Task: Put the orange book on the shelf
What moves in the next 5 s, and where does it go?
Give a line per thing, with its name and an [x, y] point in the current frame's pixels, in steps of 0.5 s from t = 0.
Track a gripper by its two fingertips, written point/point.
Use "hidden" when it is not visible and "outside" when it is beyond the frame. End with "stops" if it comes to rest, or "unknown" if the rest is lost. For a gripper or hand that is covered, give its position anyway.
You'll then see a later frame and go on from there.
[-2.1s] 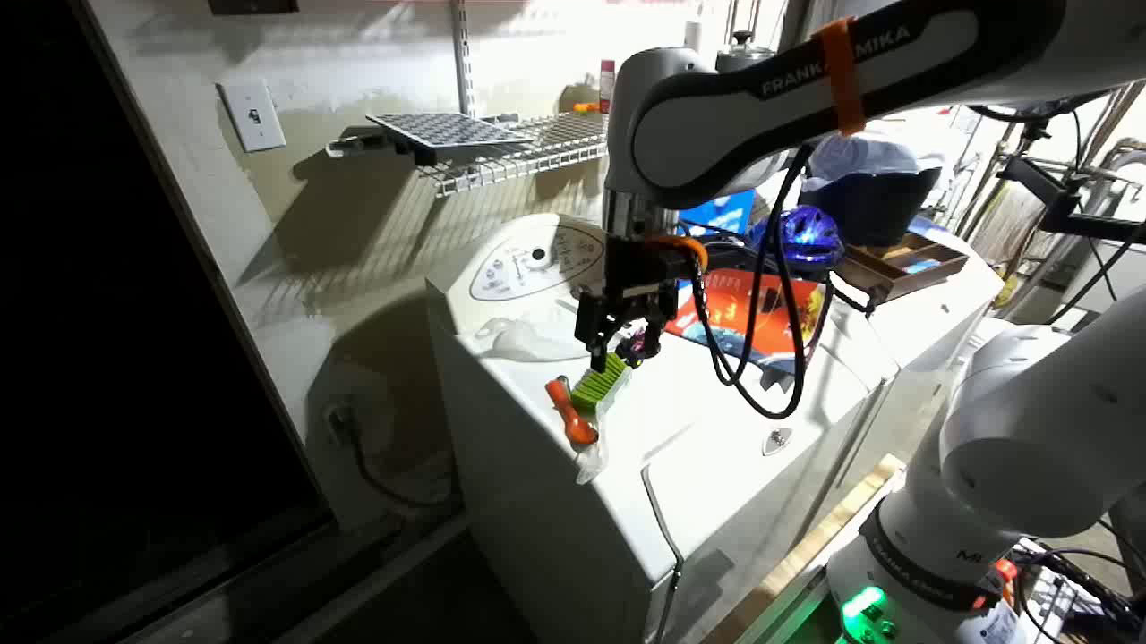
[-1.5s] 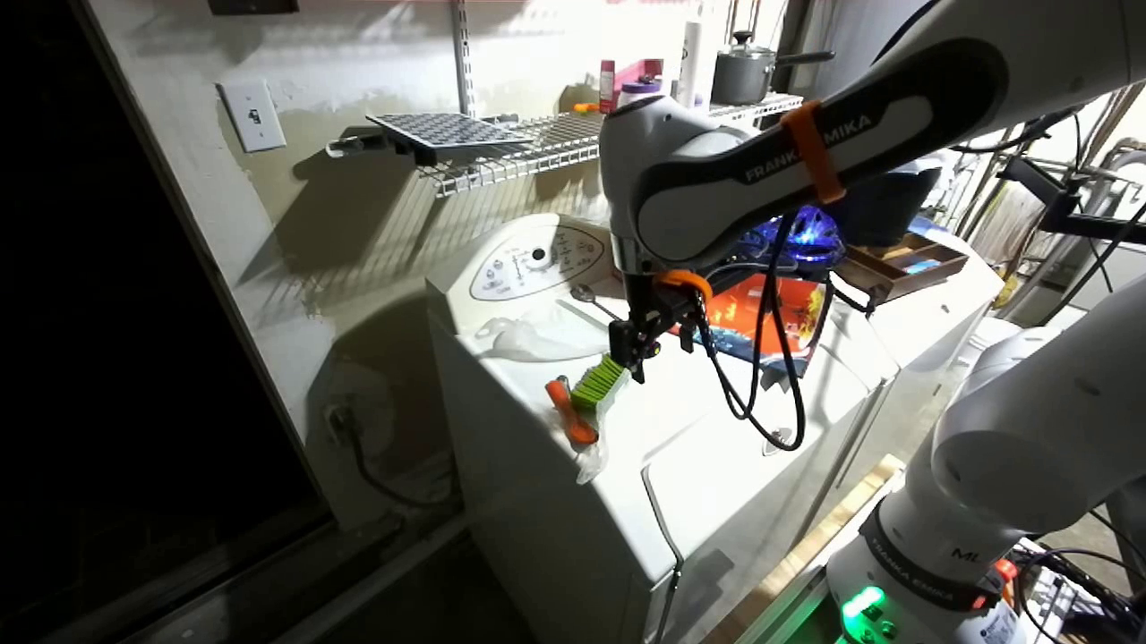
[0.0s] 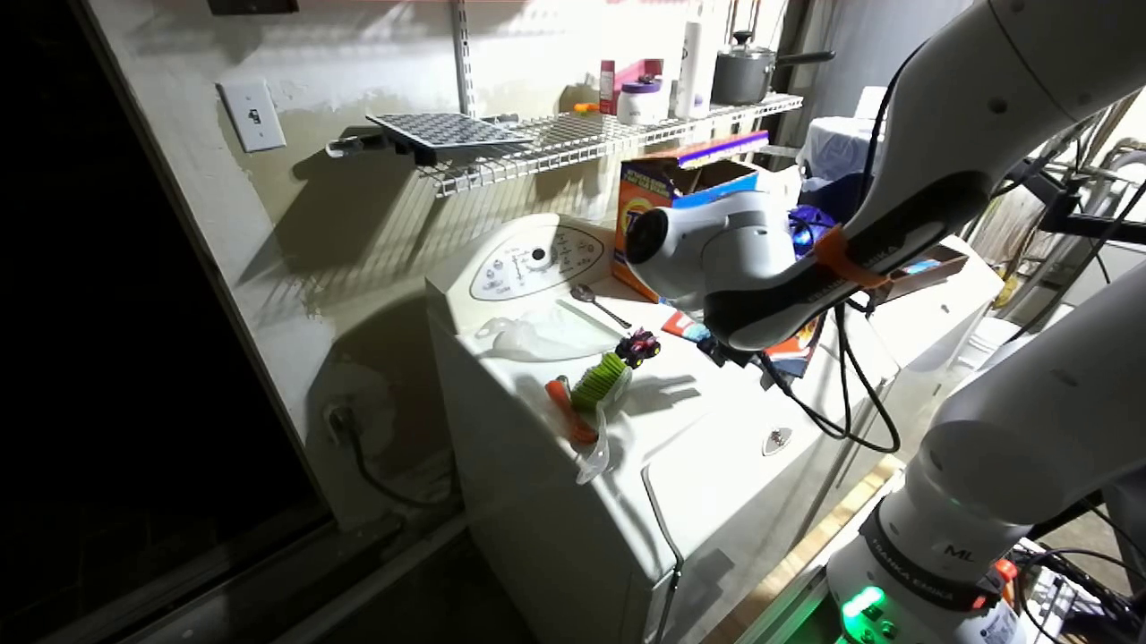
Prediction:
gripper: [769, 313]/[737, 355] [789, 316]/[764, 359] [793, 330]/[772, 374] [796, 336]/[778, 380] [802, 331]/[786, 375] [801, 340]/[793, 368] [797, 355]/[795, 360] [790, 360]/[789, 364] [780, 355]/[777, 359] [783, 335]/[781, 339] [796, 306]/[793, 310]

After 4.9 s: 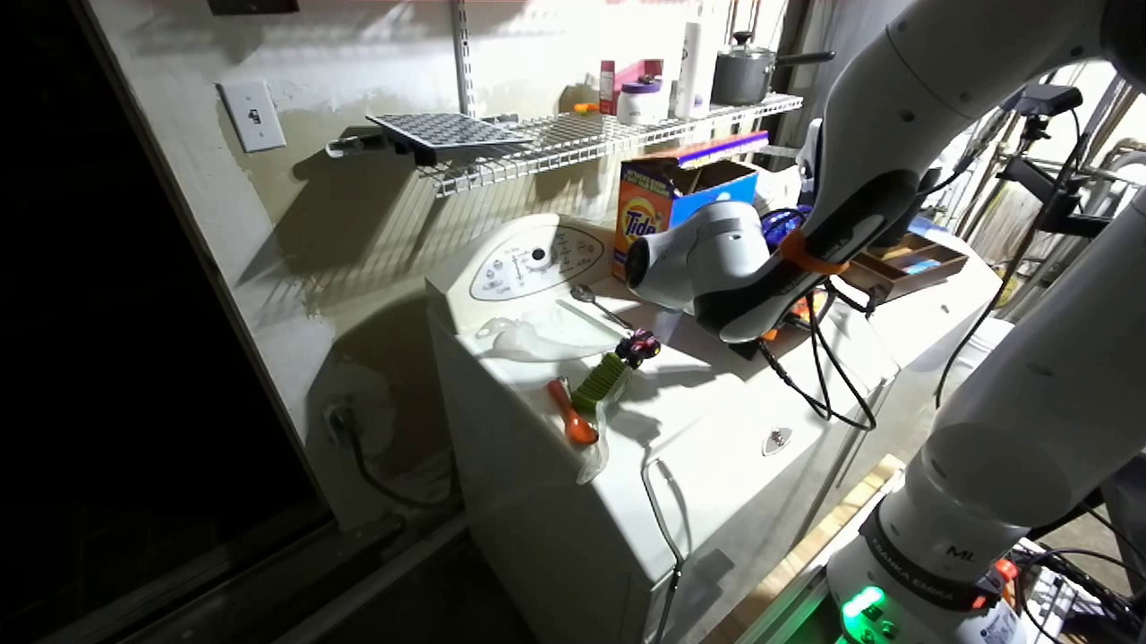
orange book: [743, 299] [743, 295] [745, 290] [749, 271] [754, 252] [752, 212] [743, 181] [735, 168] [716, 160] [689, 153] [667, 138]
gripper: [792, 314]/[790, 318] [799, 294]/[796, 298] [800, 278]/[798, 283] [808, 253]/[805, 258] [819, 222]/[816, 227] [836, 170]/[831, 175] [835, 113]/[830, 119] [828, 115]/[823, 121] [800, 149]/[795, 154] [771, 143]/[766, 147] [753, 139]/[747, 143]

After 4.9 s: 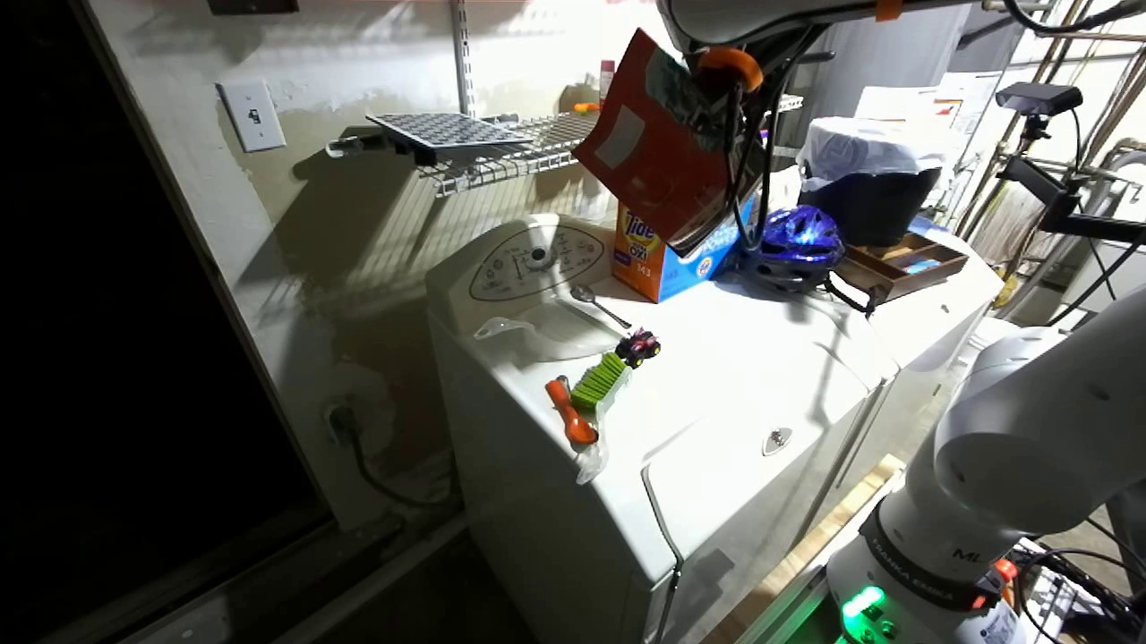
orange book: [670, 143] [660, 125] [643, 98] [639, 65] [645, 79] [646, 81] [636, 66] [622, 59] [611, 61] [596, 64] [587, 64]
gripper: [757, 140]/[751, 144] [747, 129]/[742, 132] [735, 101]/[730, 104] [738, 58]/[733, 63] [725, 62]/[721, 67] [725, 65]/[720, 70] [716, 37]/[713, 42] [700, 20]/[696, 25] [683, 21]/[680, 26] [662, 22]/[660, 26] [648, 20]/[646, 24]

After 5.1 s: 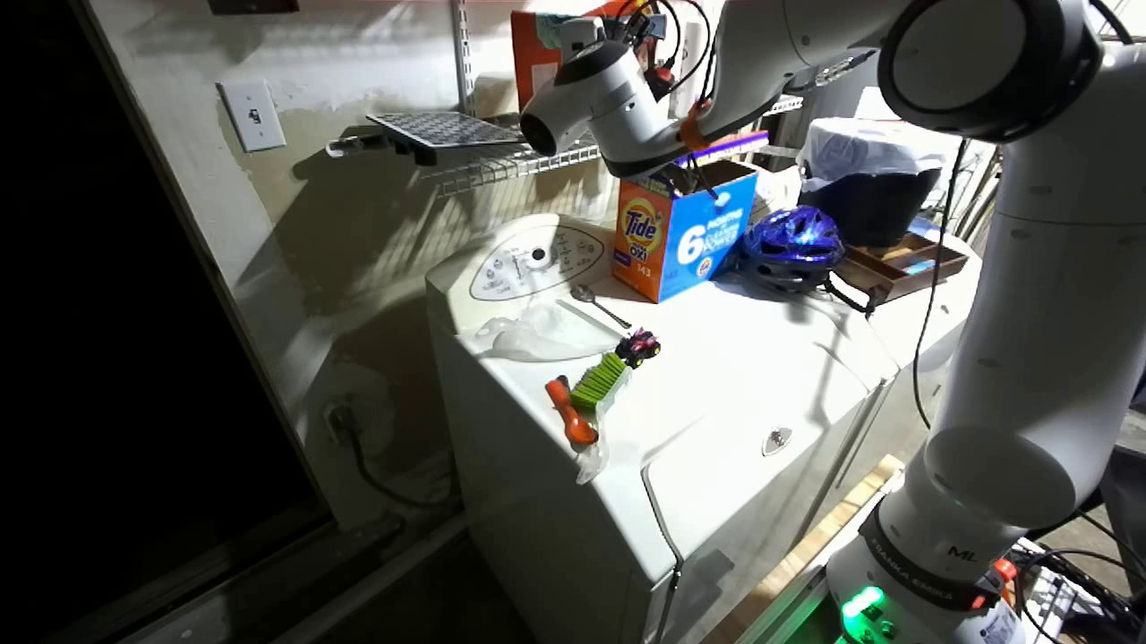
orange book: [585, 64] [574, 69] [566, 64] [559, 78] [557, 78] [554, 82] [557, 86] [560, 95] [561, 107] [562, 116] [561, 120]
gripper: [647, 21]/[645, 25] [631, 32]/[628, 36] [621, 29]/[618, 32] [609, 49]/[607, 52] [607, 45]/[605, 48] [606, 54]/[604, 58] [609, 67]/[607, 71] [613, 81]/[611, 86] [613, 108]/[612, 113] [611, 136]/[610, 141] [610, 145]/[609, 149]

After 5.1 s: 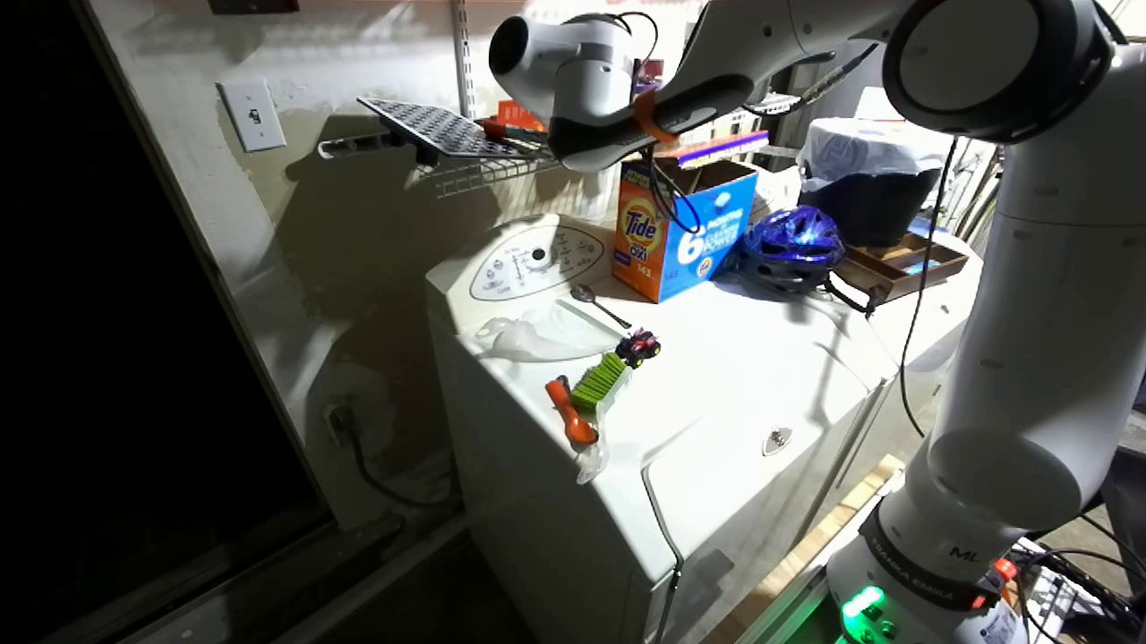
gripper: [610, 145]/[609, 150] [610, 144]/[609, 148] [610, 135]/[609, 139] [608, 124]/[607, 129] [614, 129]/[613, 133] [622, 126]/[621, 130] [625, 123]/[624, 128] [624, 124]/[623, 128] [623, 119]/[622, 123] [624, 102]/[615, 130] [625, 89]/[611, 135]

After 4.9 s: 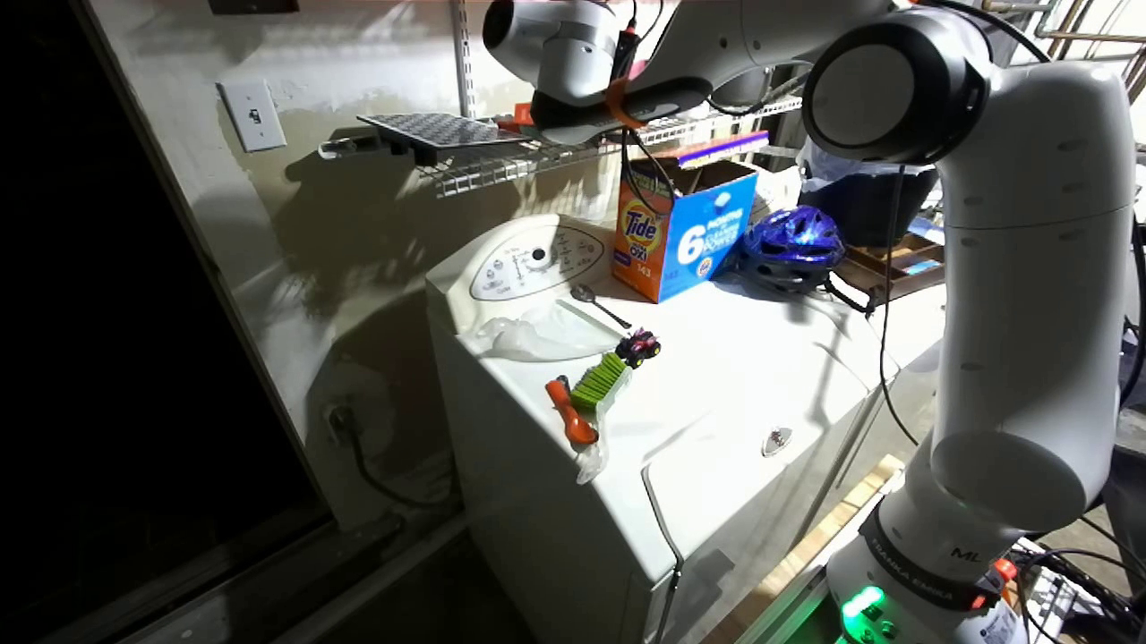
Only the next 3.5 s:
gripper: [625, 89]/[610, 135] [634, 95]/[622, 141] [640, 97]/[631, 141] [643, 92]/[637, 134] [646, 98]/[639, 136] [647, 98]/[635, 131] [642, 71]/[625, 106] [650, 72]/[627, 108]

